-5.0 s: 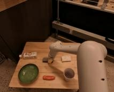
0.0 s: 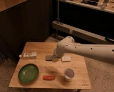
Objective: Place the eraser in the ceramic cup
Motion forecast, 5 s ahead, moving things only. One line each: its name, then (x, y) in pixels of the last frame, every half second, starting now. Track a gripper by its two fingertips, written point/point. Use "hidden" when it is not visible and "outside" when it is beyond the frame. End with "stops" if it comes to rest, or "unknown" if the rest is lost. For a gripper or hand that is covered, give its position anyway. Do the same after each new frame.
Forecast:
dark gray eraser: (51, 58) (52, 58) (53, 58) (54, 57) (55, 57) (56, 57) (56, 57) (57, 57) (58, 58) (61, 59) (64, 60)
robot's right gripper: (53, 57)/(53, 57) (54, 58)/(54, 57) (54, 57)/(54, 57) (55, 57)/(55, 56) (56, 57)/(56, 56) (57, 56)/(57, 56) (58, 56)/(58, 55) (58, 56)/(58, 55) (60, 57)/(60, 56) (63, 58)/(63, 57) (66, 60)/(66, 59)

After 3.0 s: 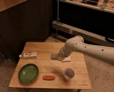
dark gray eraser: (56, 57) (57, 57) (58, 58) (61, 59) (64, 60) (66, 61) (68, 64) (70, 66) (70, 67) (70, 67) (70, 67)
robot's right gripper: (58, 56)/(58, 55) (58, 56)/(58, 55) (60, 57)/(60, 56) (63, 58)/(63, 57) (66, 60)/(66, 59) (68, 61)/(68, 60) (70, 64)/(70, 63) (73, 66)/(73, 65) (73, 67)/(73, 66) (73, 68)/(73, 67) (74, 70)/(74, 68)

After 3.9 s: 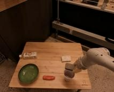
dark gray eraser: (71, 67) (70, 67) (70, 67) (69, 67) (69, 67) (68, 67) (68, 67) (68, 67) stops
robot's right gripper: (73, 67)/(73, 66) (73, 68)/(73, 67) (73, 69)/(73, 68) (72, 68)/(72, 66) (71, 67)/(71, 65) (71, 67)/(71, 65) (71, 67)/(71, 65) stops

